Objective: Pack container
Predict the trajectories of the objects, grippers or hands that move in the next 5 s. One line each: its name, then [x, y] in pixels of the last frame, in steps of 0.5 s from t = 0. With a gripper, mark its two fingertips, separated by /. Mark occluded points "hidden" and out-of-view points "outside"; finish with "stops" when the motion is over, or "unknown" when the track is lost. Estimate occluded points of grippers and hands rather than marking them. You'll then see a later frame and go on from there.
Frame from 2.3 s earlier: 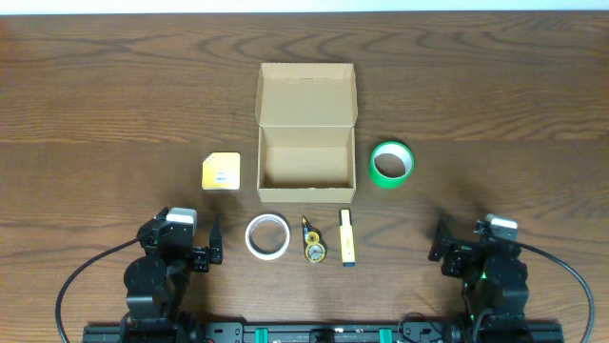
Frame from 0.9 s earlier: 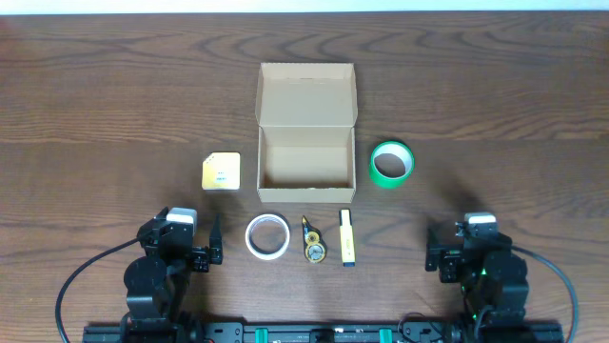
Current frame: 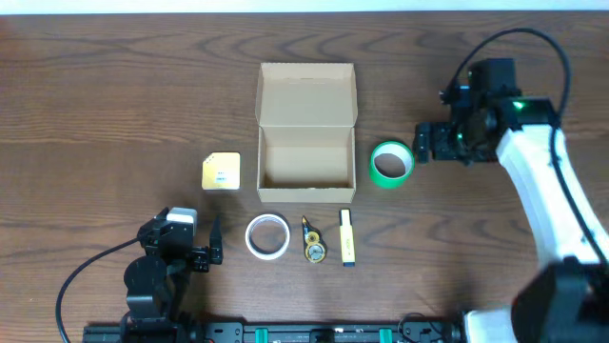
green tape roll: [391, 164] [391, 164] [397, 145] [374, 124] [326, 151] [324, 159] [321, 166] stops
robot's right gripper: [414, 148]/[461, 149] [396, 154]/[434, 153] [407, 159]/[408, 159] [391, 115]/[393, 114] [339, 138]/[340, 137] [330, 147]/[331, 146] [328, 153]/[329, 152] [323, 157]/[329, 146] [301, 130]/[318, 106] [365, 217]/[423, 218] [335, 231]/[375, 258]

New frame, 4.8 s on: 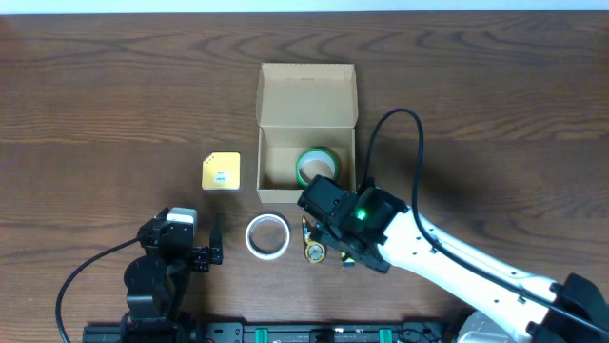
yellow highlighter: [347, 237] [347, 237] [347, 237] [354, 240] hidden [392, 282] [392, 284] [390, 287] [370, 267] [345, 238] [337, 165]
robot's right gripper: [328, 232]/[372, 255] [337, 235]/[372, 261] [339, 240]/[367, 260] [346, 246]/[359, 255] [358, 267]/[366, 272] [366, 269]/[404, 272] [364, 282]/[404, 277] [362, 283]/[400, 282] [366, 277]/[373, 277] [344, 239]/[350, 240] [338, 149]/[345, 149]

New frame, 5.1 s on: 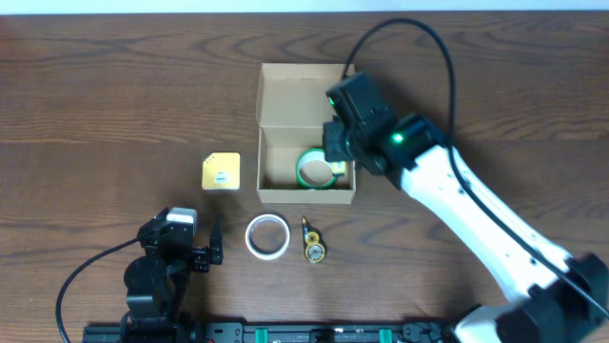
yellow highlighter: [337, 148] [334, 155] [332, 159] [330, 163] hidden [331, 164] stops
robot's right gripper: [334, 136]/[341, 136] [330, 144]/[336, 143] [326, 148]/[334, 146] [319, 149]/[339, 144] [315, 194]/[369, 180] [306, 244]/[353, 257] [300, 238]/[342, 252] [298, 236]/[338, 247] [301, 242]/[335, 249] [312, 250]/[332, 253] [312, 256]/[331, 258]

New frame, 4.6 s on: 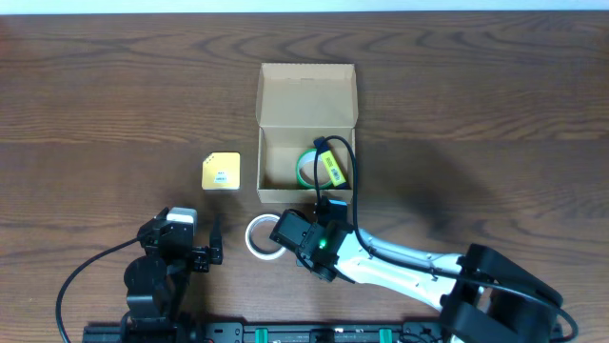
robot's right gripper: [313, 251]/[332, 254] [308, 254]/[328, 255] [266, 225]/[287, 220] [288, 139]/[309, 135] [282, 161]/[300, 156] [278, 168]/[301, 162] [267, 148]/[296, 139] [311, 188]/[355, 173] [402, 229]/[458, 216] [437, 218]/[499, 211] [440, 207]/[494, 207]

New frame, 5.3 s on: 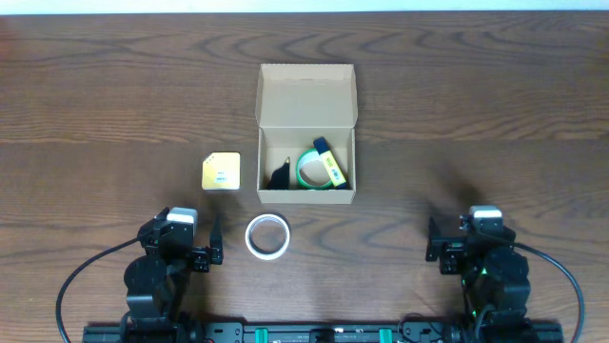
robot's left gripper: [170, 210]/[218, 216] [170, 210]/[218, 216] [154, 208]/[205, 212] [148, 151]/[200, 152] [180, 156]/[223, 147] [193, 160]/[234, 160] [199, 167]/[238, 168] [200, 167]/[240, 170] [198, 172]/[238, 175] [204, 178]/[243, 180] [208, 177]/[238, 179]
robot's right gripper: [432, 220]/[483, 218] [429, 236]/[479, 234] stops

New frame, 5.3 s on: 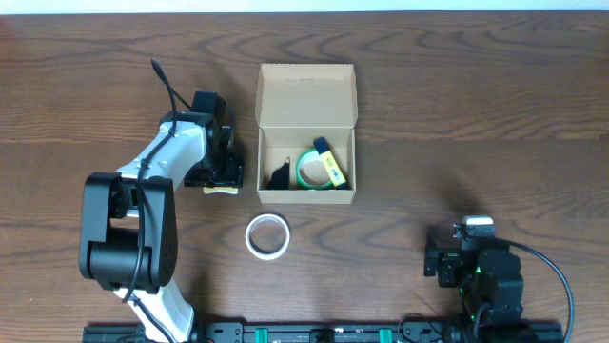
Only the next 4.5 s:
yellow sticky note pad: [221, 175] [219, 142] [216, 116] [280, 140] [293, 159] [289, 165] stops
robot's left gripper: [207, 183]/[237, 184] [199, 144]/[231, 146] [201, 123]/[234, 125] [263, 138]/[293, 149] [278, 156]/[305, 168] [272, 159]/[310, 177] [262, 127]/[306, 146] [210, 191]/[261, 191] [214, 260]/[253, 230] [234, 275]/[263, 241]

